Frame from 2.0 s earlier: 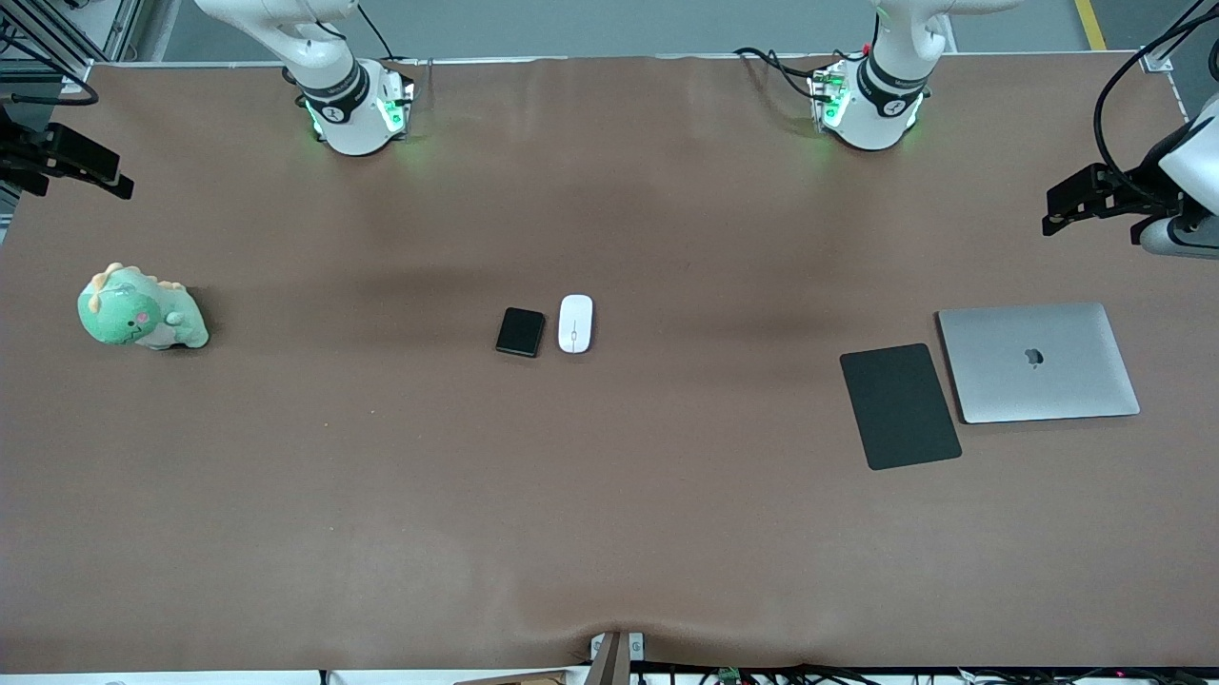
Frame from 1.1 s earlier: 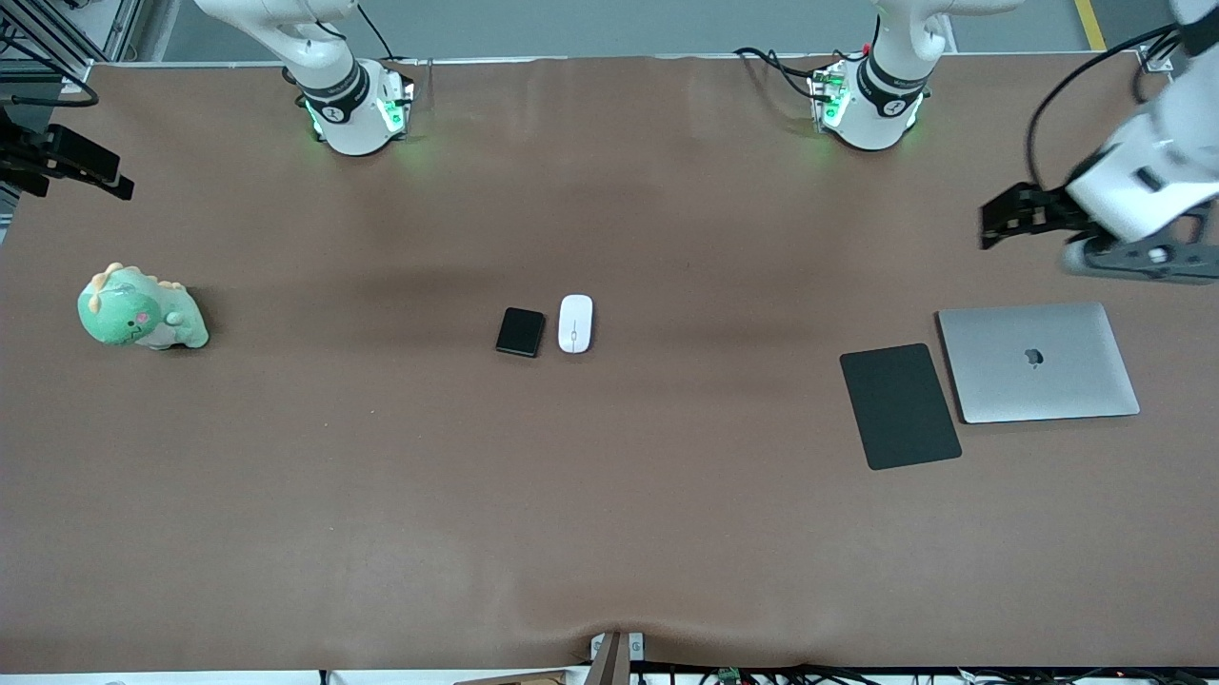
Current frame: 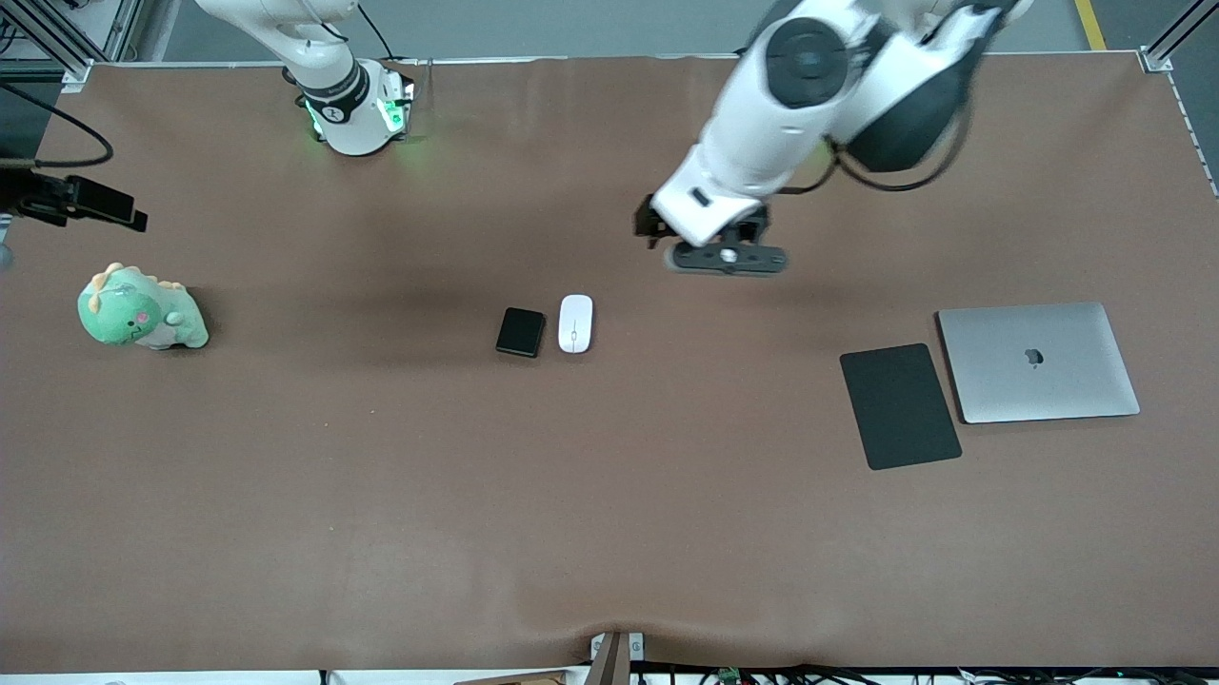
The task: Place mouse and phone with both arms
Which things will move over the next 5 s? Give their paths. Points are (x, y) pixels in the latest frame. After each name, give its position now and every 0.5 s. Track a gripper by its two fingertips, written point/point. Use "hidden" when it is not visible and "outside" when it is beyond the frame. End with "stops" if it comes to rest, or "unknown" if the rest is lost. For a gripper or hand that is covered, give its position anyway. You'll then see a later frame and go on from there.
white computer mouse: (575, 323) (575, 323) (575, 323) (575, 323) (575, 323) (575, 323) (575, 323) (574, 324) (570, 328) (595, 340) (671, 368)
robot's left gripper: (655, 243)/(721, 247) (574, 257)/(632, 259) (543, 271)/(594, 274) (549, 286)/(598, 289) (553, 313)/(602, 313) (547, 320)/(595, 319) (550, 319)/(597, 322) (559, 325)/(594, 327) (553, 329)/(584, 330) (569, 339)/(604, 338) (643, 367)/(679, 360)
robot's right gripper: (71, 219)/(143, 223) (98, 242)/(167, 246) (126, 271)/(191, 275) (155, 295)/(217, 299) (188, 306)/(247, 309) (212, 314)/(269, 316) (240, 320)/(295, 322) (261, 328)/(315, 331) (294, 328)/(348, 337) (336, 334)/(388, 345) (404, 340)/(452, 351)

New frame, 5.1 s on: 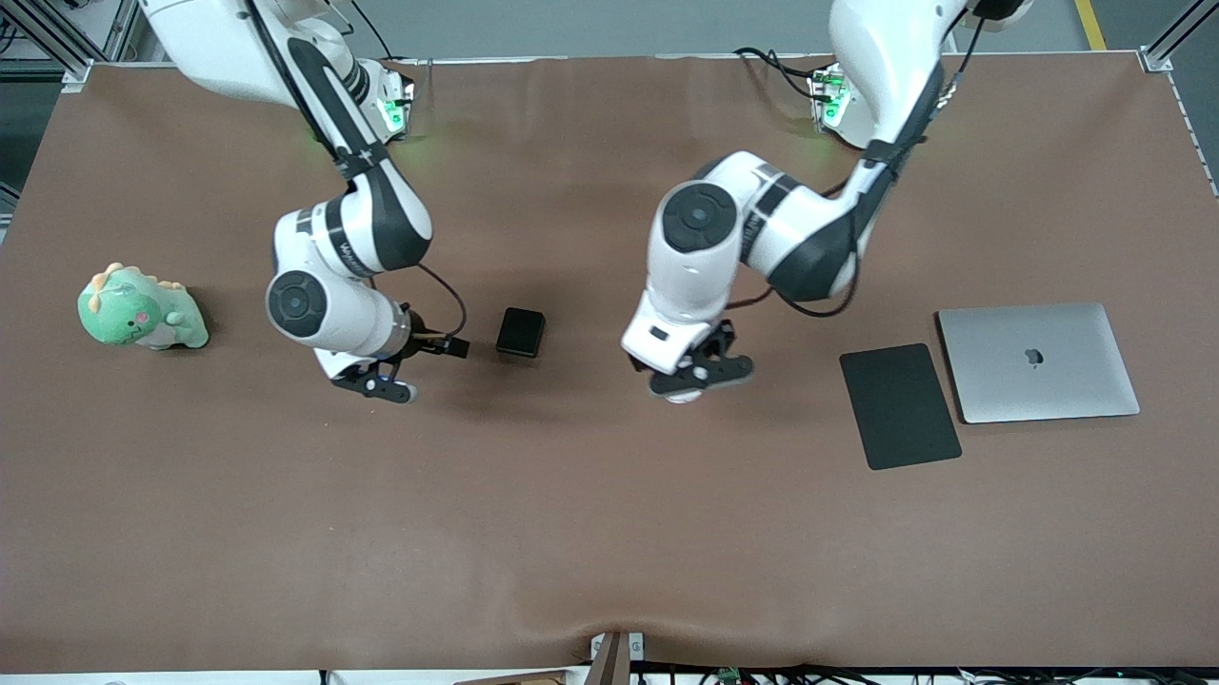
white computer mouse: (684, 373) hidden hidden (892, 409) (910, 407) (906, 413) (903, 421) stops
small black phone: (520, 331) (520, 331) (520, 331) (520, 331) (520, 331) (516, 333) (486, 345) (414, 351) (325, 344) (278, 332) (278, 316)
robot's left gripper: (656, 372)/(693, 364) (774, 397)/(812, 392) (858, 409)/(896, 406) (874, 414)/(910, 414) (896, 409)/(931, 411) (889, 416)/(922, 418) (886, 425)/(918, 427) (876, 424)/(924, 427) (888, 418)/(944, 424) (918, 366)/(985, 372) (988, 294)/(1065, 296)
robot's right gripper: (413, 338)/(461, 349) (457, 339)/(503, 348) (488, 338)/(533, 344) (501, 333)/(545, 337) (502, 329)/(546, 333) (504, 329)/(541, 334) (472, 338)/(510, 344) (400, 348)/(438, 353) (305, 342)/(343, 341) (256, 331)/(294, 329) (264, 317)/(300, 314)

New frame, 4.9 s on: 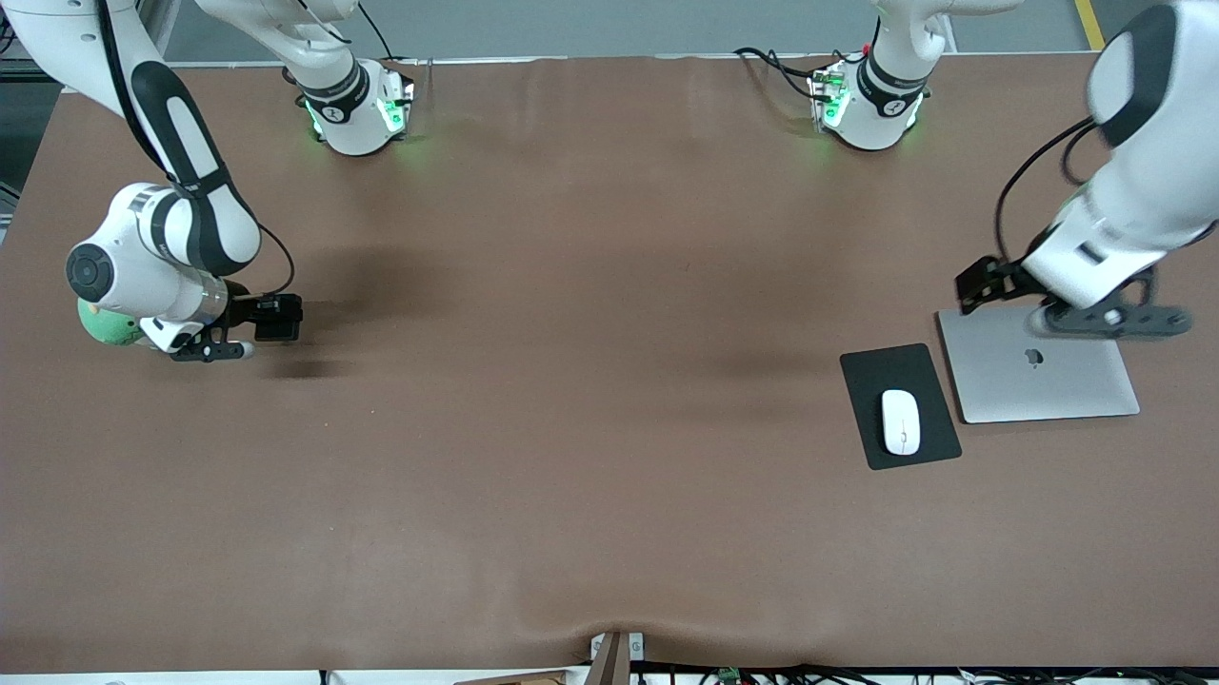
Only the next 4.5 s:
robot's left gripper: (962, 312)/(1037, 314) (1050, 238)/(1132, 245) (1070, 219)/(1156, 227) (1077, 218)/(1163, 225) (1077, 217)/(1163, 225) (1071, 217)/(1157, 225) (1074, 217)/(1160, 225) (1053, 223)/(1135, 228) (1052, 230)/(1133, 233) (1056, 237)/(1138, 240)
robot's right gripper: (262, 318)/(298, 315) (267, 312)/(303, 310) (268, 312)/(303, 310) (253, 321)/(297, 318) (218, 343)/(267, 337) (183, 369)/(238, 359) (125, 361)/(190, 344) (84, 312)/(150, 296) (48, 212)/(128, 205) (60, 185)/(138, 180)

